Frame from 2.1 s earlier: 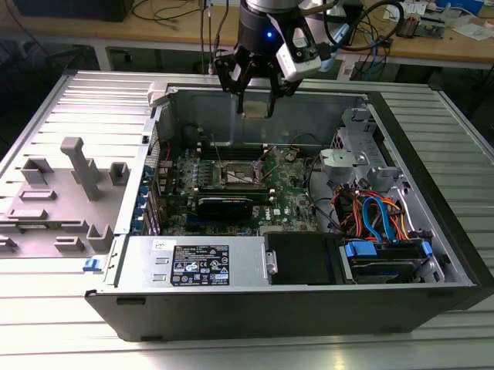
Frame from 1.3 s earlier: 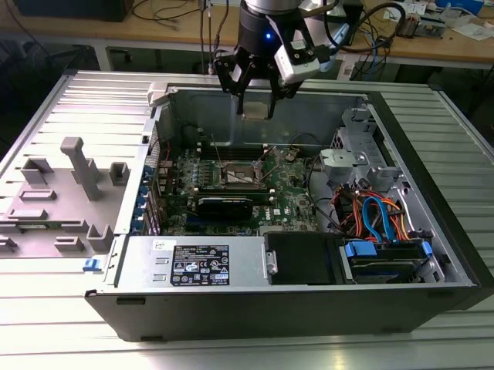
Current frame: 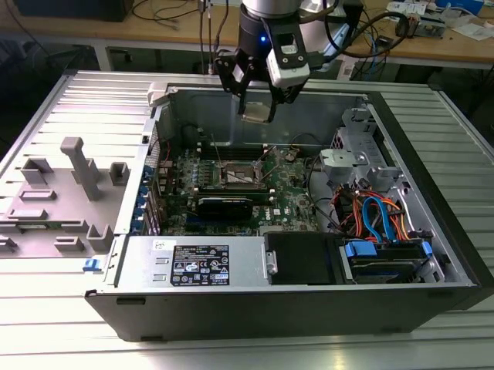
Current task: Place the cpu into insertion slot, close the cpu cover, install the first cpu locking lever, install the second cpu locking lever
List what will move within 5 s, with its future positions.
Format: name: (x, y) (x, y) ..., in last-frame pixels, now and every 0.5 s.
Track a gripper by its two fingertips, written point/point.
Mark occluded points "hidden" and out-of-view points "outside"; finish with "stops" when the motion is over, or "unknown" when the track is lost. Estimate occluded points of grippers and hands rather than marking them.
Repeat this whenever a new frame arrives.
silver CPU chip: (256, 113) (257, 115) (257, 116) (257, 117) (256, 118) (255, 118) (255, 119) (255, 121) stops
gripper: (269, 118)/(244, 113) (270, 120)/(245, 113) (270, 121)/(246, 113) (271, 123)/(248, 114) (270, 124)/(247, 114) (268, 124)/(246, 115) (268, 126)/(247, 115) (268, 128)/(248, 116) (268, 130)/(250, 117) stops

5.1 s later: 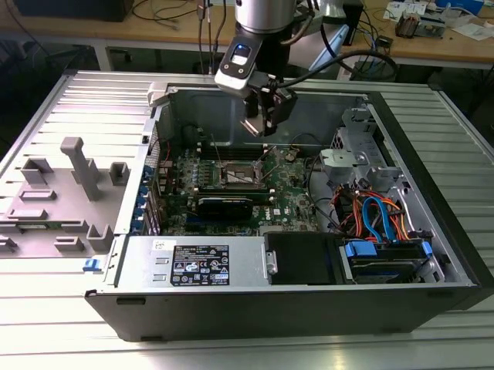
silver CPU chip: (257, 124) (257, 126) (257, 127) (257, 127) (257, 128) (256, 130) (255, 132) (254, 135) (253, 137) stops
gripper: (267, 133)/(253, 119) (266, 136)/(255, 120) (266, 137)/(256, 121) (266, 138)/(257, 122) (265, 138)/(257, 122) (264, 139)/(255, 122) (260, 142)/(252, 125) (259, 144)/(253, 128) (258, 148)/(254, 132) stops

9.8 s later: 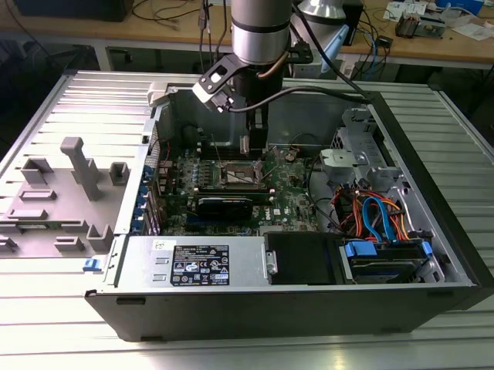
silver CPU chip: (252, 144) (251, 145) (251, 146) (251, 146) (251, 147) (251, 147) (250, 148) (250, 151) (248, 152) stops
gripper: (254, 156)/(254, 139) (254, 157)/(253, 140) (254, 157)/(253, 140) (254, 158)/(253, 141) (254, 158)/(253, 141) (254, 158)/(253, 141) (254, 158)/(253, 141) (253, 160)/(252, 143) (251, 161)/(250, 145) (248, 163)/(247, 147) (247, 166)/(245, 149)

